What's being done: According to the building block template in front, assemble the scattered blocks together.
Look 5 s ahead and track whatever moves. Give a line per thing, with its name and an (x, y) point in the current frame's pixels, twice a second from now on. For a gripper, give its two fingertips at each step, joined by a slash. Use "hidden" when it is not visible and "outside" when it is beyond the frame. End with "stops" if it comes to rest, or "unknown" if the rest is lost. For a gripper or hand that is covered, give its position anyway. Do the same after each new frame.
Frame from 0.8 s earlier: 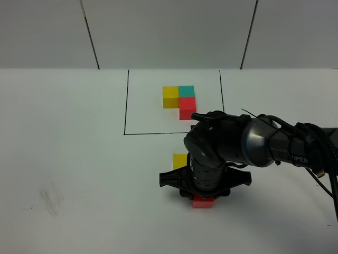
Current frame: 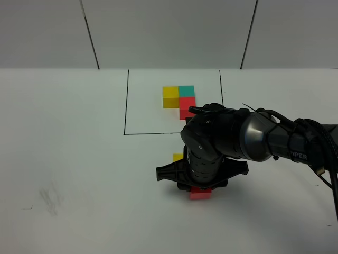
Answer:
red cube: (200, 186) (200, 186) (200, 185) (199, 185) (200, 183) (201, 180) stops
black robot gripper: (189, 190)/(213, 189) (189, 189)/(213, 188) (189, 189)/(213, 188) (188, 189)/(212, 187) (188, 187)/(213, 185) (190, 184)/(214, 182) (191, 182)/(215, 180) (190, 182)/(214, 179) (190, 182)/(214, 180) (186, 184)/(215, 181) (180, 183)/(222, 177)

